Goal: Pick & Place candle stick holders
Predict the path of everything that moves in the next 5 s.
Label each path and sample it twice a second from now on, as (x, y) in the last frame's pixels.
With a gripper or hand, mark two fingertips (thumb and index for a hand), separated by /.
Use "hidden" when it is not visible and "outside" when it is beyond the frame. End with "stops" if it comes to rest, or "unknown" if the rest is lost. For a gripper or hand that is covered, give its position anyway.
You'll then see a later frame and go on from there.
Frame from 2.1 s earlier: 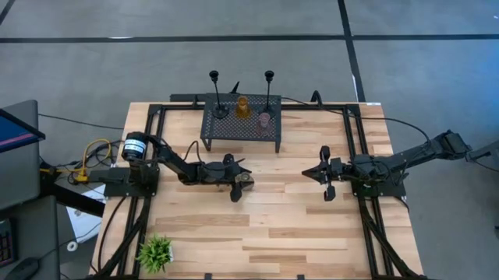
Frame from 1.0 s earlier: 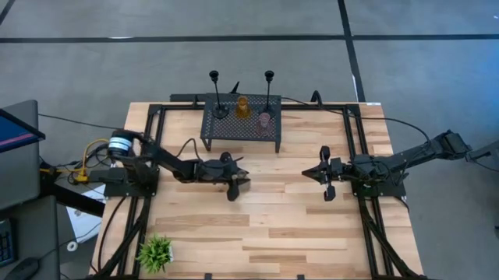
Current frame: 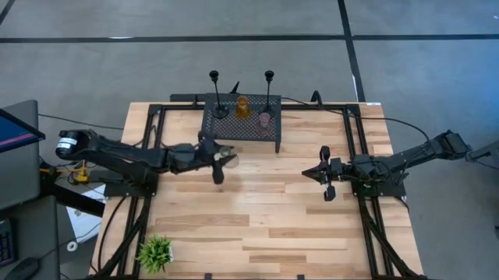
grey-green glass candle holder: (228, 158) (218, 129) (218, 123) stops
robot's left gripper: (233, 147)/(236, 154) (222, 118)/(226, 123) (220, 113)/(225, 118) (223, 112)/(228, 116) (223, 110)/(229, 115) (223, 110)/(229, 115) (222, 105)/(230, 112) (222, 103)/(230, 111) (224, 113)/(228, 122) (225, 138)/(225, 138) (212, 155)/(212, 155)

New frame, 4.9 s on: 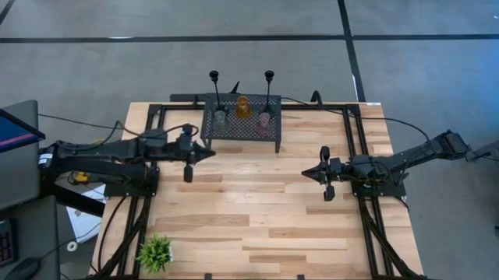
robot's left gripper: (215, 152)/(215, 152) (200, 162)/(200, 162) (198, 167)/(198, 167) (201, 170)/(201, 170) stops
robot's right gripper: (302, 173)/(302, 173) (302, 173)/(302, 173) (302, 173)/(302, 173) (302, 173)/(302, 173) (302, 173)/(302, 173) (307, 168)/(307, 168) (318, 165)/(318, 165) (321, 172)/(321, 172) (319, 182)/(319, 182) (318, 188)/(318, 188) (318, 188)/(318, 188)

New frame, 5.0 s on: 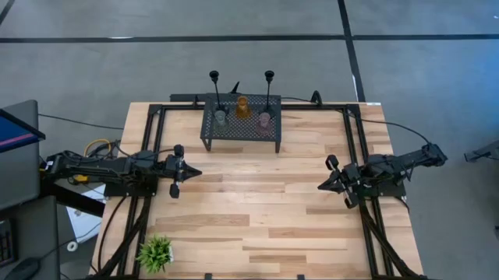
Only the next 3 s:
human hand: outside outside outside outside (1, 278)/(10, 269) (2, 277)/(17, 265) (4, 278)/(22, 265)

